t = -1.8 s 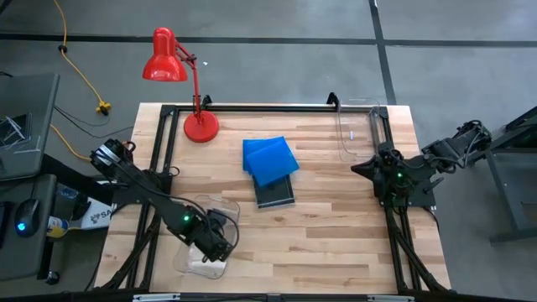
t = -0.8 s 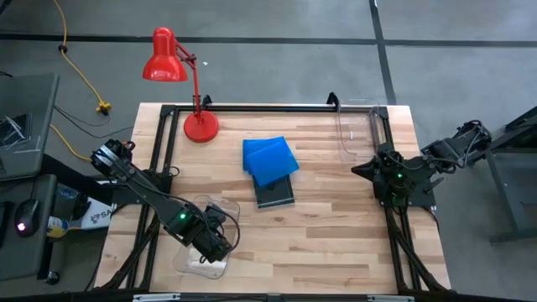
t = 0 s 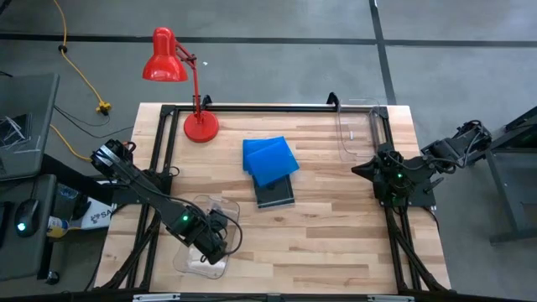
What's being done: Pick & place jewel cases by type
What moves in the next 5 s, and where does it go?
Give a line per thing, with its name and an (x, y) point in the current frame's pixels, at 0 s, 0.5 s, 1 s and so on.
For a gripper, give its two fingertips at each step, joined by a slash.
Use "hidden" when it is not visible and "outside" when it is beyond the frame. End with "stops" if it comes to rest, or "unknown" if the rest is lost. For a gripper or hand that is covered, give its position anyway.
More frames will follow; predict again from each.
robot's left gripper: (210, 231)/(217, 243) (212, 230)/(215, 243) (208, 230)/(212, 243) (210, 227)/(213, 241) (202, 227)/(205, 241) (198, 222)/(201, 236) (203, 221)/(205, 236) (215, 203)/(219, 217) (221, 173)/(229, 186) (258, 170)/(263, 182) (260, 171)/(265, 181)
robot's right gripper: (351, 170)/(351, 170) (351, 170)/(351, 170) (351, 171)/(351, 170) (351, 171)/(351, 170) (351, 171)/(352, 171) (352, 171)/(352, 170) (352, 171)/(352, 170) (352, 171)/(352, 170) (352, 169)/(352, 168) (344, 171)/(344, 171) (338, 183)/(338, 182)

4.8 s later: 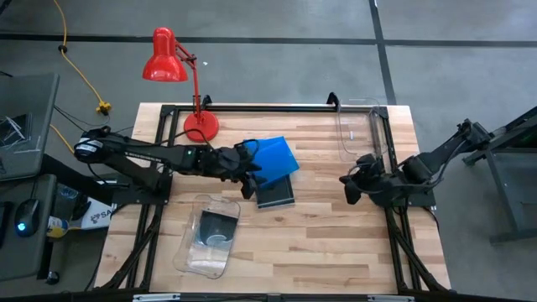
robot's left gripper: (262, 168)/(267, 179) (257, 177)/(260, 188) (234, 164)/(237, 172) (245, 143)/(248, 147) (258, 137)/(261, 141) (261, 143)/(263, 146) stops
robot's right gripper: (339, 179)/(340, 178) (335, 188)/(336, 187) (336, 177)/(337, 177) (327, 162)/(327, 162) (314, 165)/(315, 165) (312, 159)/(312, 159) (299, 164)/(301, 164) (296, 166)/(302, 167) (292, 167)/(298, 169) (287, 166)/(293, 168) (287, 165)/(292, 167)

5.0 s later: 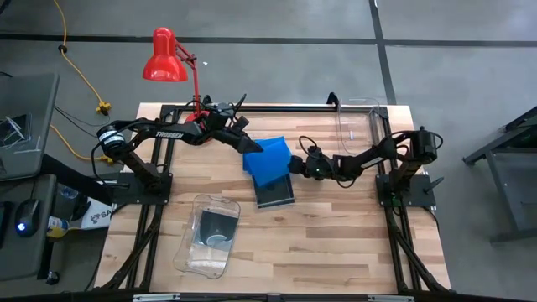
blue jewel case: (271, 163) (270, 162) (268, 161) (263, 161) (259, 161) (257, 157) (291, 119) (328, 82) (343, 77) (369, 72) (375, 69)
robot's left gripper: (261, 147)/(263, 150) (261, 147)/(263, 150) (262, 147)/(264, 149) (263, 144)/(265, 147) (264, 129)/(264, 132) (262, 120)/(262, 122) (262, 120)/(262, 123) (262, 120)/(262, 123) (262, 120)/(262, 124) (263, 123)/(262, 127) (265, 128)/(264, 132)
robot's right gripper: (287, 165)/(292, 167) (287, 165)/(290, 166) (283, 165)/(285, 166) (278, 167)/(278, 167) (273, 170)/(273, 170) (278, 168)/(278, 168) (313, 133)/(312, 133) (340, 107)/(340, 106) (351, 102)/(352, 102) (376, 95)/(378, 94) (379, 90)/(380, 90)

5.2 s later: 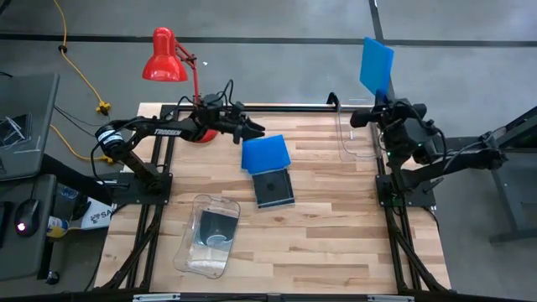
blue jewel case: (377, 68) (370, 74) (362, 94) (358, 112) (356, 128) (354, 134) stops
robot's right gripper: (378, 90)/(380, 90) (374, 96)/(375, 95) (366, 106)/(367, 106) (365, 122)/(366, 122) (361, 135)/(363, 135) (358, 136)/(360, 136) (358, 134)/(362, 134) (358, 129)/(366, 129) (347, 116)/(357, 116) (330, 110)/(338, 109) (311, 130)/(317, 128)

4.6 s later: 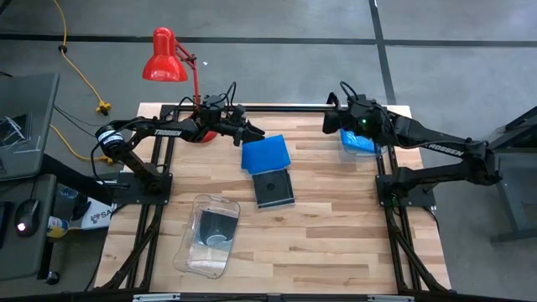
robot's left gripper: (265, 133)/(265, 137) (264, 135)/(264, 139) (264, 149)/(262, 154) (265, 173)/(262, 179) (263, 183)/(263, 191) (260, 177)/(263, 184) (258, 174)/(263, 180) (249, 178)/(257, 182) (248, 180)/(257, 183) (255, 183)/(263, 186) (258, 182)/(265, 185)
robot's right gripper: (325, 112)/(332, 111) (307, 137)/(313, 135) (294, 165)/(301, 162) (288, 177)/(295, 175) (288, 182)/(295, 179) (287, 186)/(296, 182) (288, 188)/(297, 184) (289, 186)/(298, 183) (291, 185)/(300, 181) (290, 185)/(299, 181) (289, 193)/(298, 190)

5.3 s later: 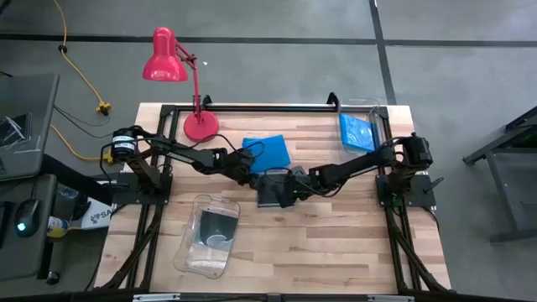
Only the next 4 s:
robot's right gripper: (284, 197)/(292, 194) (281, 196)/(290, 193) (280, 193)/(289, 190) (280, 187)/(288, 184) (278, 188)/(286, 185) (278, 183)/(286, 181) (283, 182)/(284, 182) (285, 181)/(285, 180) (286, 178)/(287, 178)

